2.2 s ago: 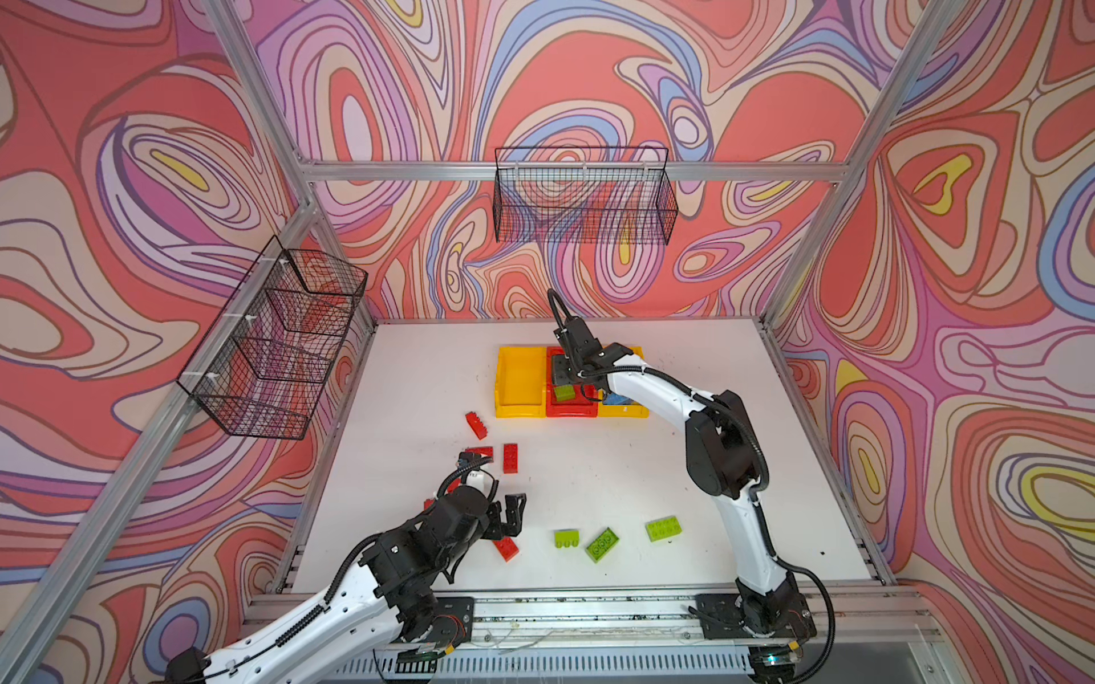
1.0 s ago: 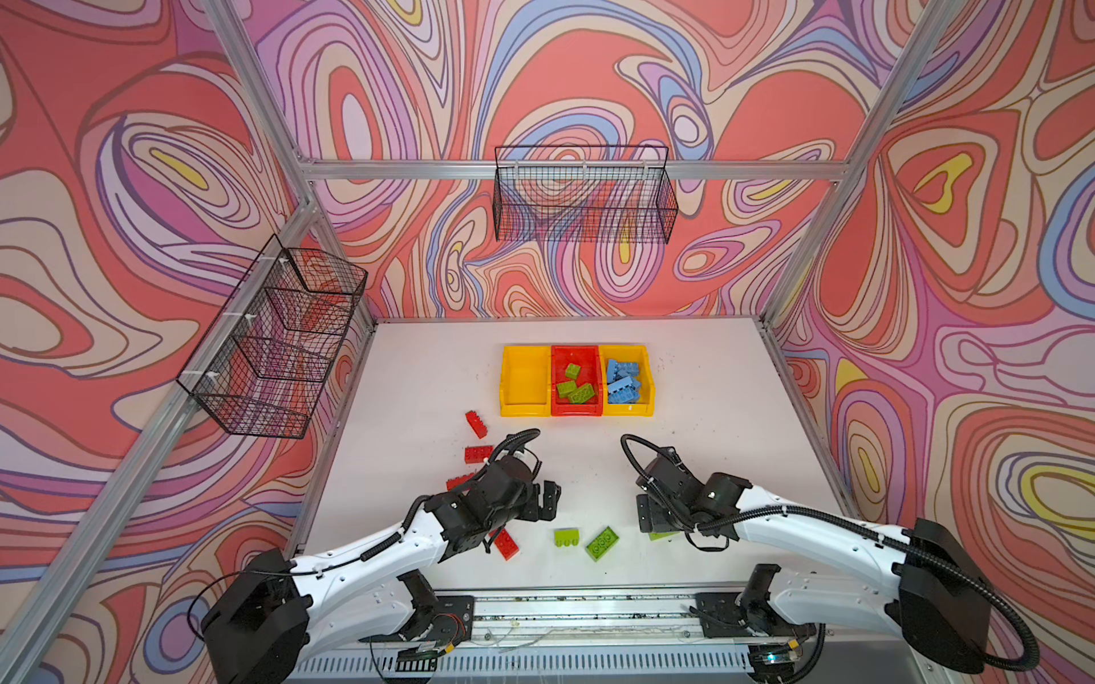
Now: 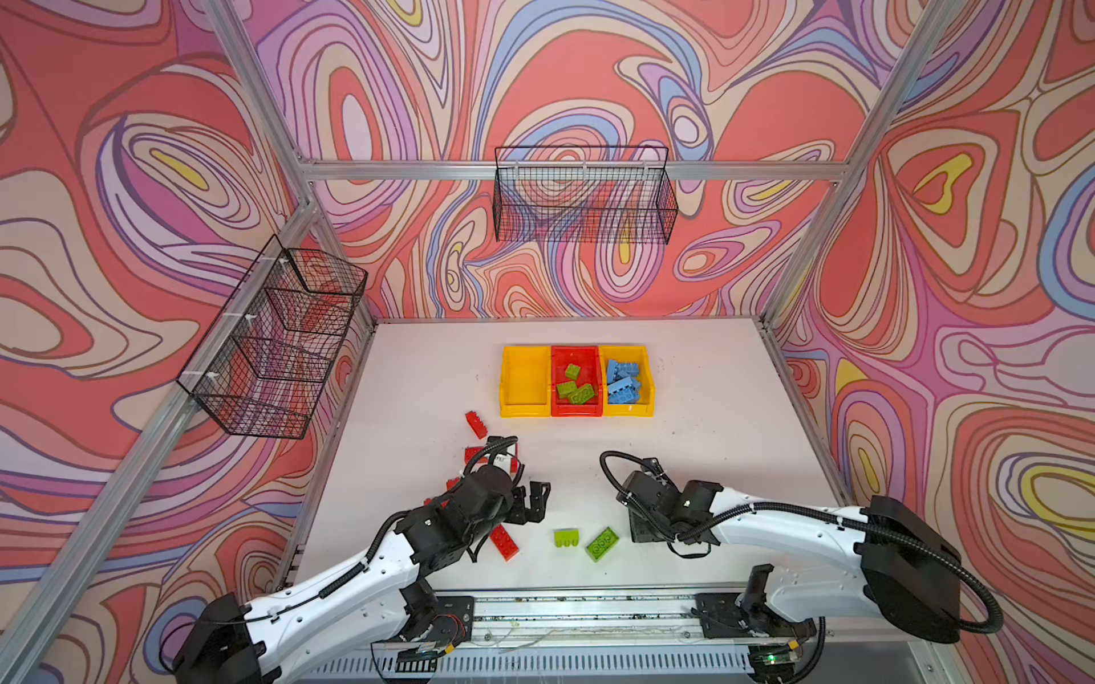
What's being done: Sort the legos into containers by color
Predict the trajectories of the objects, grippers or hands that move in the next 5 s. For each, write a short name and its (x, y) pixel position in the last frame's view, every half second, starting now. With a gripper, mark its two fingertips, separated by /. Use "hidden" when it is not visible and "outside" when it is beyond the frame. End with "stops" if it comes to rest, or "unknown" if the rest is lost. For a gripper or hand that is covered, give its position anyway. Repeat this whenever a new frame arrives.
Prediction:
green lego brick: (602, 544) (602, 544) (602, 544) (602, 544) (602, 544) hidden hidden hidden hidden (583, 398) (585, 400)
robot's left gripper: (509, 482)/(549, 487) (495, 487)/(536, 491) (474, 494)/(518, 496) (478, 493)/(522, 496) (482, 491)/(526, 494) (481, 492)/(524, 494) (479, 495)/(523, 497) (478, 496)/(521, 498) stops
robot's right gripper: (633, 524)/(660, 521) (590, 411)/(616, 409) (563, 373)/(592, 369) (575, 414)/(612, 405) (586, 539)/(620, 515) (581, 559)/(614, 533) (582, 556)/(616, 529) (588, 557)/(609, 538) (594, 489)/(618, 478) (573, 379)/(597, 374) (562, 374)/(597, 367)

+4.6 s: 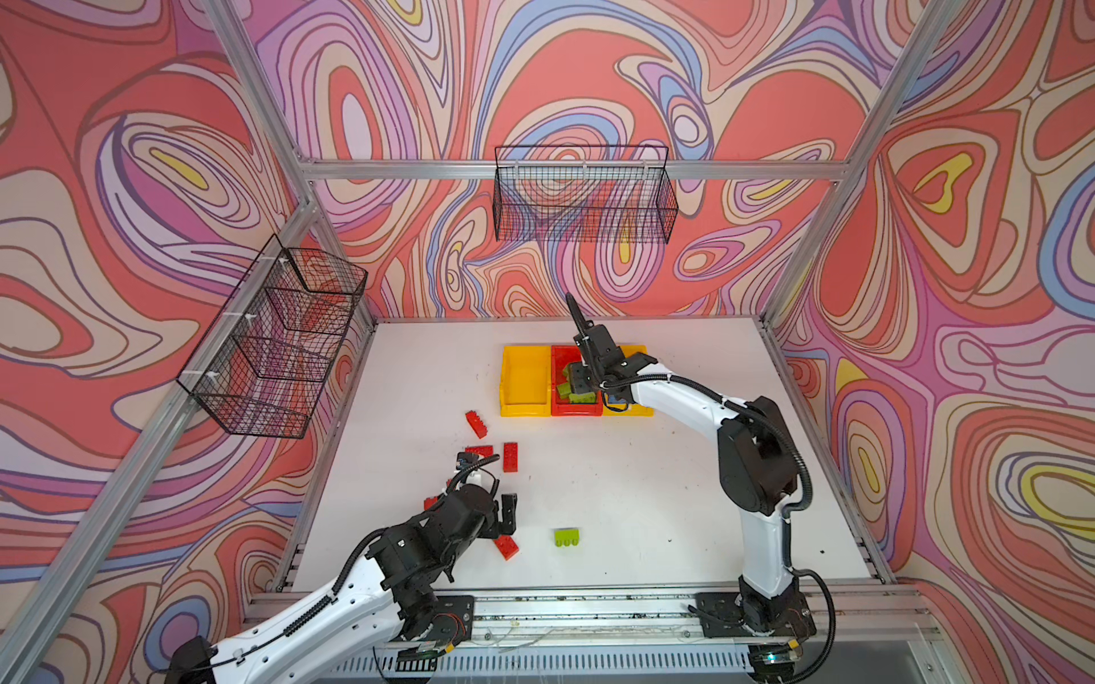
small green lego brick: (566, 537) (566, 537) (566, 537) hidden hidden hidden hidden hidden hidden (583, 385) (583, 385)
robot's left gripper: (472, 496)/(515, 498) (471, 497)/(515, 500) (469, 497)/(512, 497) (458, 514)/(498, 509) (454, 519)/(495, 513) (453, 519)/(494, 513) (454, 521)/(496, 516) (464, 503)/(510, 502) (480, 479)/(524, 478) (489, 465)/(523, 464) (498, 457)/(525, 456)
robot's right gripper: (571, 376)/(594, 372) (566, 378)/(601, 370) (550, 463)/(586, 447) (550, 519)/(588, 503) (547, 541)/(579, 530) (554, 538)/(574, 532) (576, 433)/(596, 431) (571, 374)/(589, 372) (565, 382)/(601, 376) (582, 430)/(620, 422) (600, 439)/(639, 433)

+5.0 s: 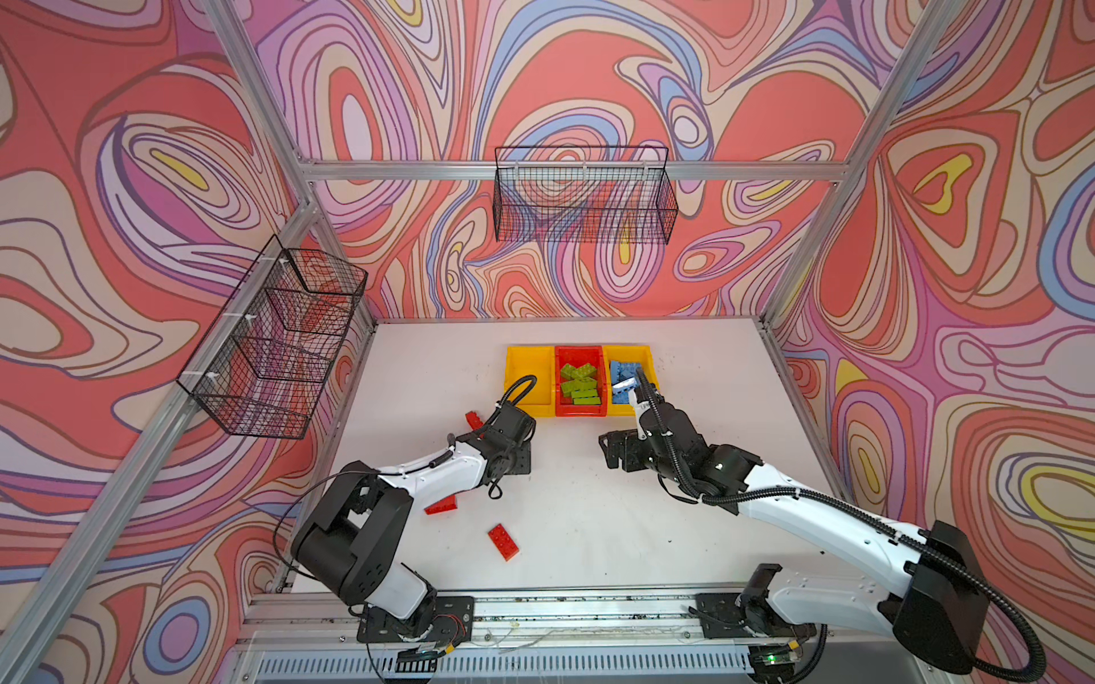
red lego brick: (503, 542) (503, 542) (503, 542) (503, 542) (503, 542) (503, 542) hidden (510, 542) (522, 528) (534, 412) (541, 393)
robot's left gripper: (498, 457)/(525, 456) (509, 456)/(520, 456) (509, 437)/(522, 436) (517, 383)/(530, 382) (512, 387)/(544, 383) (484, 473)/(521, 468) (487, 540)/(523, 532) (505, 534)/(519, 531) (516, 515)/(531, 514) (524, 405)/(538, 403) (518, 367)/(546, 364)
robot's right gripper: (600, 439)/(639, 433) (606, 440)/(645, 436) (609, 440)/(648, 436) (617, 442)/(657, 438) (622, 444)/(662, 440) (614, 444)/(653, 439) (613, 452)/(651, 447) (622, 456)/(661, 452) (627, 461)/(665, 457) (646, 463)/(686, 461) (647, 458)/(689, 456)

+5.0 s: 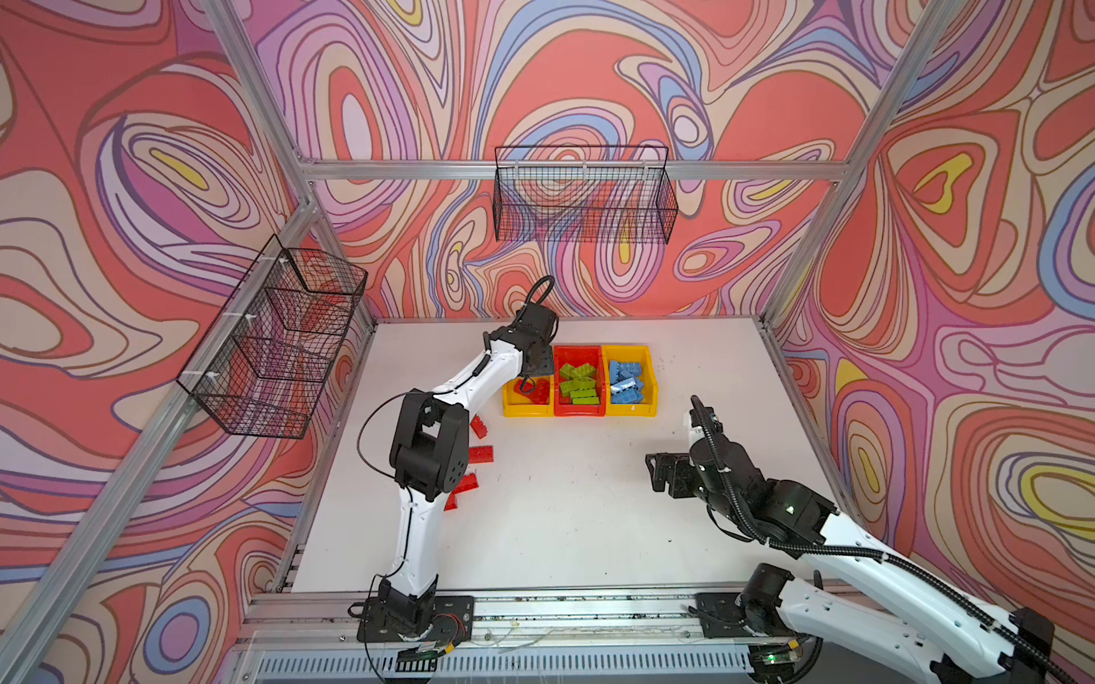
red lego brick: (476, 424) (476, 424) (476, 424) (476, 424) hidden hidden hidden (534, 369) stops
robot's left gripper: (518, 367)/(546, 364) (479, 401)/(507, 397) (464, 424)/(489, 415) (472, 428)/(485, 424) (474, 417)/(483, 414) (521, 376)/(530, 374) (522, 371)/(549, 367) (471, 418)/(514, 412) (456, 450)/(497, 442) (464, 456)/(497, 449) (467, 456)/(492, 451)
robot's right gripper: (647, 458)/(689, 456) (632, 454)/(674, 450) (627, 450)/(668, 447) (628, 451)/(669, 448) (626, 450)/(667, 447) (628, 451)/(668, 448) (632, 451)/(673, 448) (625, 453)/(666, 449) stops

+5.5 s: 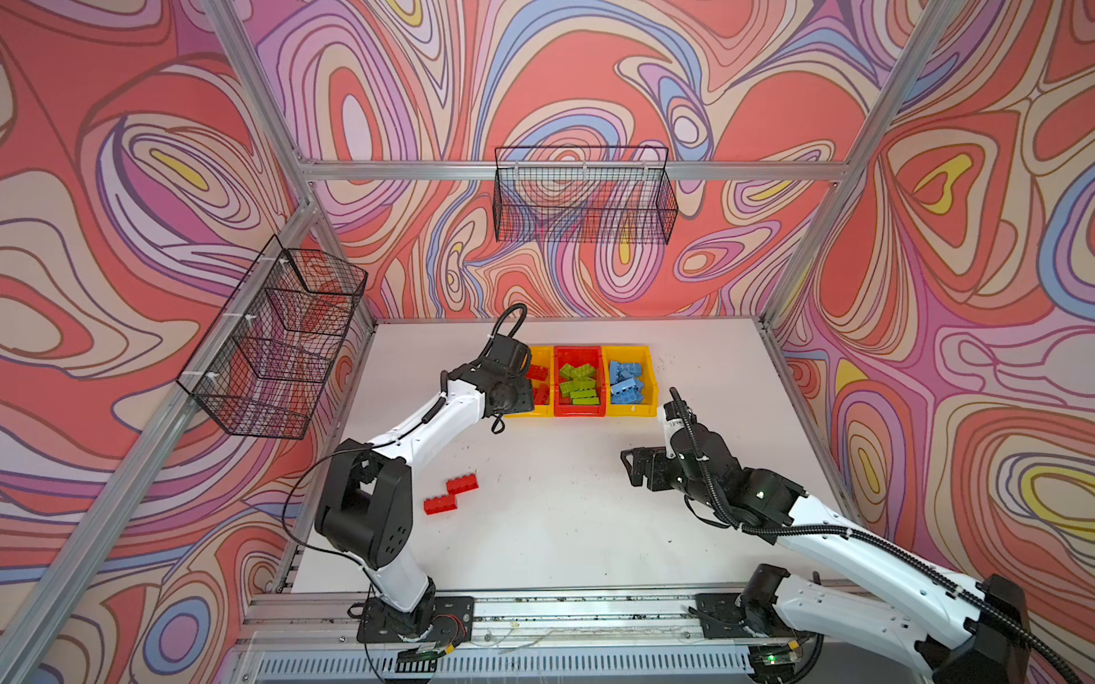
red lego brick: (462, 484) (462, 484) (462, 484) hidden hidden hidden hidden hidden hidden (534, 374) (534, 374)
robot's left gripper: (501, 401)/(528, 398) (523, 369)/(548, 368) (499, 390)/(538, 388) (441, 467)/(486, 457) (445, 483)/(488, 471) (449, 488)/(485, 475) (462, 484)/(489, 476) (497, 417)/(524, 411) (520, 372)/(546, 369) (493, 394)/(530, 389) (433, 490)/(472, 470)

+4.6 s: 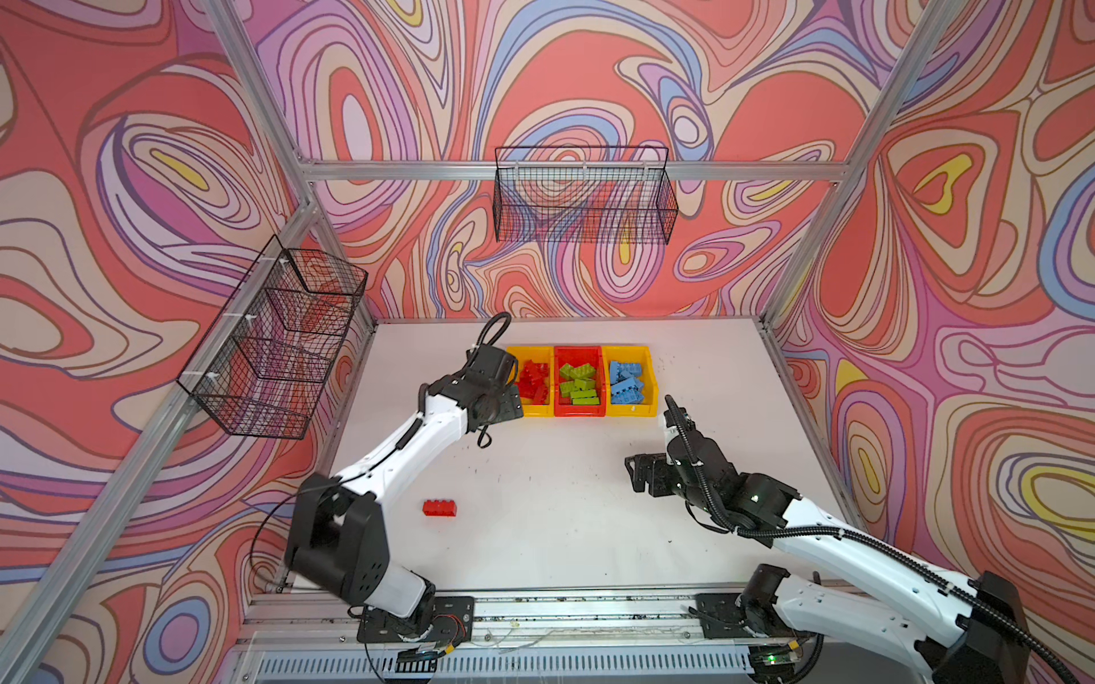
red lego brick: (440, 508) (440, 508) hidden hidden (435, 511) (447, 496) (505, 409) (521, 390) stops
robot's left gripper: (473, 414)/(512, 405) (431, 504)/(469, 481) (424, 528)/(455, 497) (425, 533)/(451, 503) (423, 522)/(439, 503) (440, 501)/(448, 492) (507, 388)/(516, 383) (513, 375)/(540, 365) (485, 391)/(527, 381) (439, 413)/(484, 409) (399, 421)/(445, 414)
robot's right gripper: (626, 461)/(666, 457) (612, 463)/(650, 456) (618, 463)/(656, 457) (621, 466)/(658, 461) (621, 467)/(659, 462) (622, 466)/(659, 462) (622, 467)/(660, 462) (635, 464)/(674, 462) (637, 452)/(678, 451) (653, 426)/(697, 427) (710, 398)/(753, 411)

